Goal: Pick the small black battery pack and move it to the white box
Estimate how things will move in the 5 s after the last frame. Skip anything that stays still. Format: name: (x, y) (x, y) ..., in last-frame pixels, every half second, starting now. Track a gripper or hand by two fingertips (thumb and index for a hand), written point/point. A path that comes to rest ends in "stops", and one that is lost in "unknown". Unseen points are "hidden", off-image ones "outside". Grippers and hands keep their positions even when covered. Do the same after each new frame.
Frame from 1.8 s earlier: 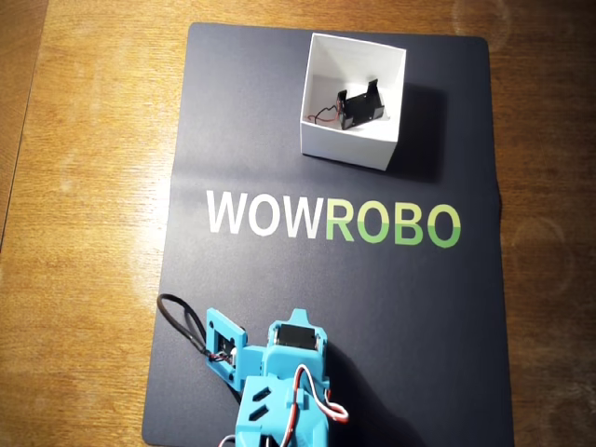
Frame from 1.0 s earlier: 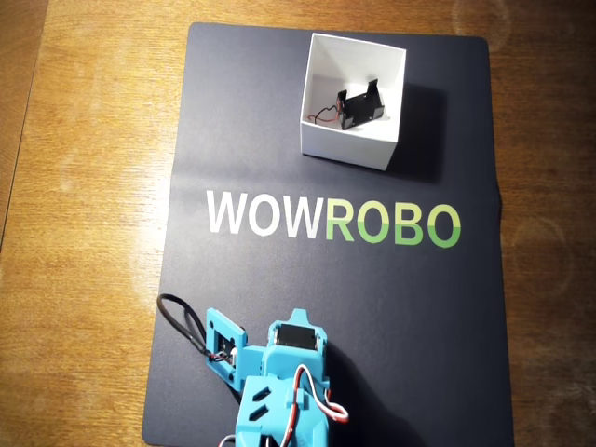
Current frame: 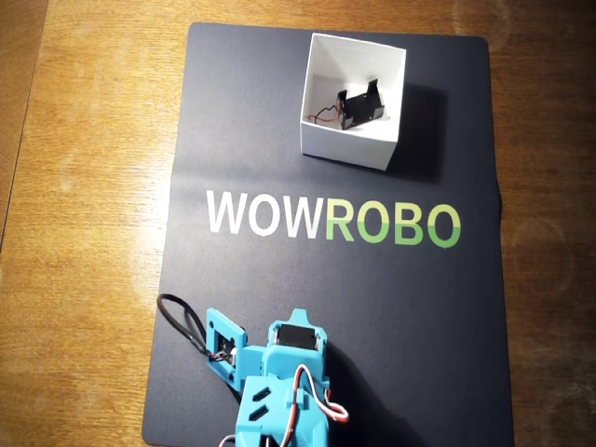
small black battery pack: (360, 106) (360, 106) hidden (227, 156) (233, 178) (243, 213) (253, 249) stops
human hand: outside (553, 279)/(549, 244) (429, 192)/(425, 157) (268, 169)/(258, 139) outside outside outside outside outside outside outside

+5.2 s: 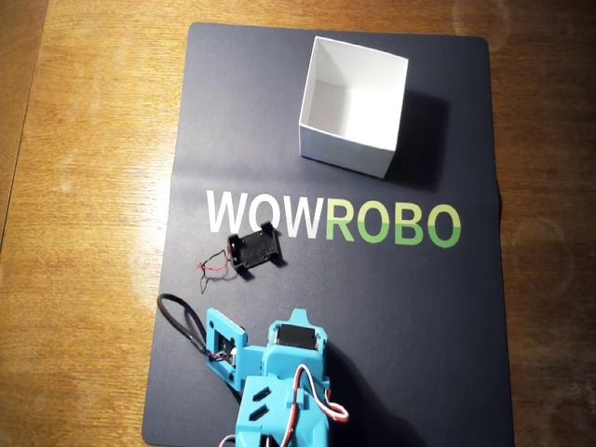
blue robot gripper: (299, 317)/(300, 310) (299, 317)/(300, 310) (299, 317)/(300, 310) (299, 317)/(300, 310) (299, 317)/(300, 310) (299, 317)/(300, 310) (299, 317)/(300, 310) (296, 316)/(297, 309) (292, 288)/(293, 282) (268, 240)/(267, 233) (261, 241)/(255, 224)
human hand: outside (386, 316)/(380, 347) (421, 411)/(420, 444) (477, 445)/(467, 445) (503, 445)/(492, 445) outside outside outside outside outside outside

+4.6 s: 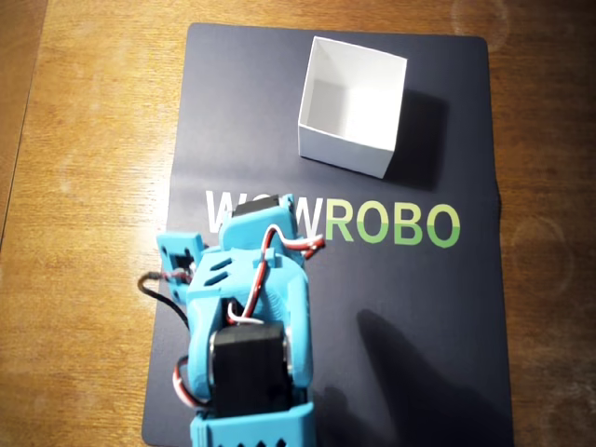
blue robot gripper: (263, 230)/(261, 223) (261, 244)/(254, 225) (259, 258)/(246, 227) (258, 266)/(243, 228) (258, 266)/(244, 228) (258, 266)/(245, 227) (258, 266)/(247, 229) (259, 264)/(248, 232) (259, 262)/(249, 232) (258, 254)/(248, 225) (263, 183)/(250, 155)

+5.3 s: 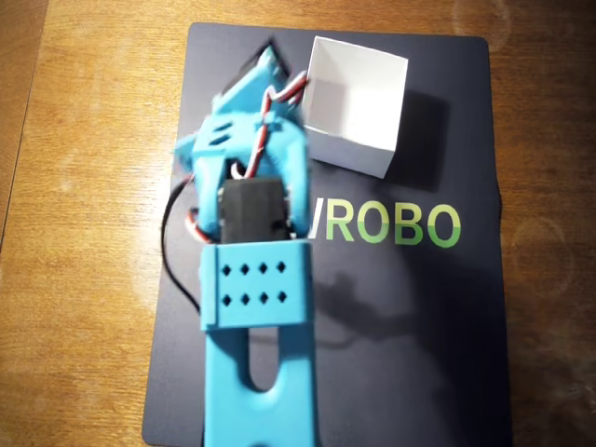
small black battery pack: (263, 69) (379, 7) (373, 73) (370, 112) stops
blue robot gripper: (270, 84)/(255, 56) (385, 24)/(373, 0) (376, 88)/(362, 57) (356, 144)/(343, 115) (318, 191)/(312, 174) (292, 244)/(292, 237) (298, 292)/(299, 286) stops

